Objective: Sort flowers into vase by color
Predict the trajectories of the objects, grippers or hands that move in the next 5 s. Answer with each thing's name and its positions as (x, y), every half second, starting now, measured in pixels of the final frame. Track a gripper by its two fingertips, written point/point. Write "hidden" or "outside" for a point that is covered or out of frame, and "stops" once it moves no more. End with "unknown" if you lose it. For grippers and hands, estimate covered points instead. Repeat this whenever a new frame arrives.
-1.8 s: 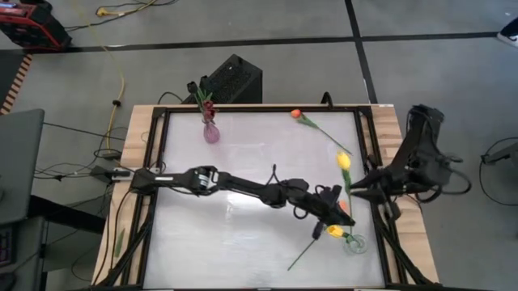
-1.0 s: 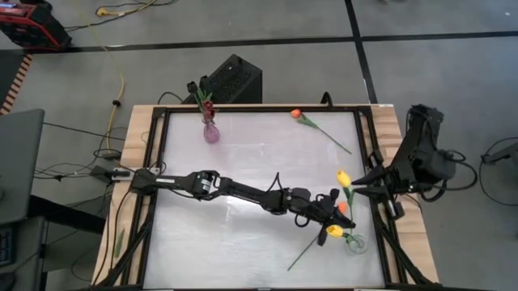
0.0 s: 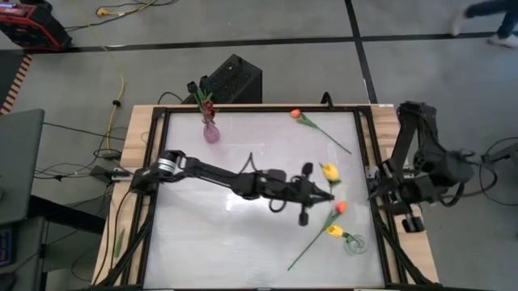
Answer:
yellow tulip: (330, 178) (327, 174) (329, 172) (335, 172) (345, 177) (365, 197) (369, 218) (372, 239) (356, 239) stops
robot's left gripper: (334, 198)/(334, 198) (327, 195)/(327, 195) (326, 194)/(326, 194) (325, 192)/(325, 192) (308, 191)/(307, 201) (293, 196)/(291, 205) (297, 195)/(295, 205) (297, 195)/(296, 205) (297, 193)/(296, 203) (297, 199)/(296, 209) (291, 204)/(290, 214)
robot's right gripper: (372, 207)/(368, 198) (346, 189)/(344, 177) (321, 190)/(320, 175) (319, 187)/(319, 181) (338, 196)/(337, 195) (362, 217)/(361, 216) (362, 236)/(362, 235) (364, 244)/(363, 240) (368, 245)/(366, 236) (361, 219)/(363, 214) (345, 186)/(348, 182)

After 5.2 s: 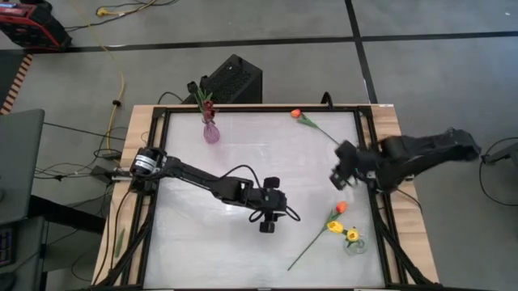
orange tulip: (316, 128) (316, 128) (316, 128) (315, 130) (314, 139) (331, 150) (344, 181) (353, 196) (371, 216) (386, 241) (381, 246)
robot's left gripper: (286, 205)/(285, 215) (264, 205)/(262, 215) (248, 201)/(247, 210) (245, 207)/(244, 217) (244, 209)/(243, 219) (242, 216)/(240, 225) (241, 216)/(240, 226) (245, 209)/(244, 219) (249, 203)/(249, 213) stops
robot's right gripper: (332, 172)/(336, 168) (319, 142)/(323, 139) (318, 137)/(325, 131) (321, 136)/(325, 132) (314, 146)/(314, 146) (339, 163)/(340, 162) (349, 190)/(349, 190) (356, 208)/(356, 208) (371, 222)/(371, 222) (376, 244)/(376, 243) (375, 245)/(374, 245)

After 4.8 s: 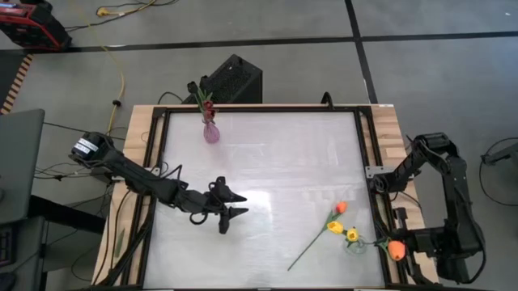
orange tulip: (384, 247) (376, 245) (366, 243) (360, 242) stops
orange tulip: (322, 230) (322, 230) (322, 230) (322, 230) (322, 230) (323, 231) (319, 226) (282, 180) (306, 174) (332, 166) (360, 160)
robot's left gripper: (248, 200)/(249, 209) (247, 201)/(248, 210) (247, 201)/(248, 210) (272, 219)/(272, 229) (313, 233)/(315, 242) (312, 235)/(313, 242) (304, 224)/(304, 224) (274, 186)/(274, 186) (266, 164)/(266, 164) (303, 170)/(303, 170) (328, 174)/(328, 174)
robot's right gripper: (375, 245)/(375, 245) (369, 244)/(368, 243) (367, 239)/(366, 229) (374, 231)/(372, 218) (371, 229)/(370, 217) (372, 234)/(372, 221) (372, 234)/(372, 221) (368, 230)/(368, 217) (357, 204)/(358, 191) (347, 174)/(350, 161) (347, 171)/(348, 156)

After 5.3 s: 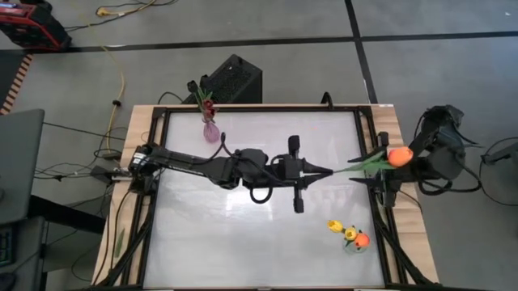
orange tulip: (366, 166) (367, 173) (365, 171) (363, 167) (372, 162) (376, 190) (383, 200) (389, 210) (383, 214) (369, 218) (370, 219)
robot's left gripper: (332, 173)/(332, 173) (333, 179)/(333, 179) (333, 177)/(333, 177) (321, 166)/(322, 171) (276, 175)/(277, 183) (259, 183)/(261, 189) (264, 186)/(265, 192) (266, 186)/(268, 193) stops
robot's right gripper: (348, 178)/(347, 162) (333, 183)/(332, 166) (336, 179)/(335, 170) (336, 174)/(336, 173) (356, 178)/(356, 178) (373, 209)/(372, 209) (379, 228)/(379, 227) (379, 223)/(379, 223) (376, 224)/(376, 223) (378, 231)/(377, 224) (389, 222)/(390, 211)

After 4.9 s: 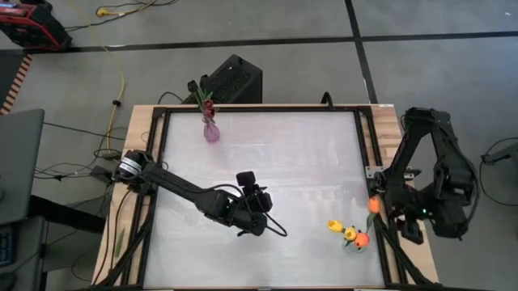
robot's left gripper: (267, 188)/(269, 194) (266, 193)/(267, 199) (253, 187)/(254, 193) (218, 171)/(220, 178) (213, 182)/(213, 189) (205, 183)/(204, 189) (202, 182)/(202, 188) (200, 187)/(199, 194) (195, 205)/(191, 210) (198, 198)/(195, 203) (198, 198)/(195, 203)
robot's right gripper: (388, 231)/(388, 219) (367, 191)/(368, 185) (323, 155)/(323, 155) (293, 147)/(293, 146) (298, 151)/(299, 150) (308, 166)/(308, 165) (316, 163)/(316, 163) (317, 158)/(317, 158) (317, 159)/(317, 159) stops

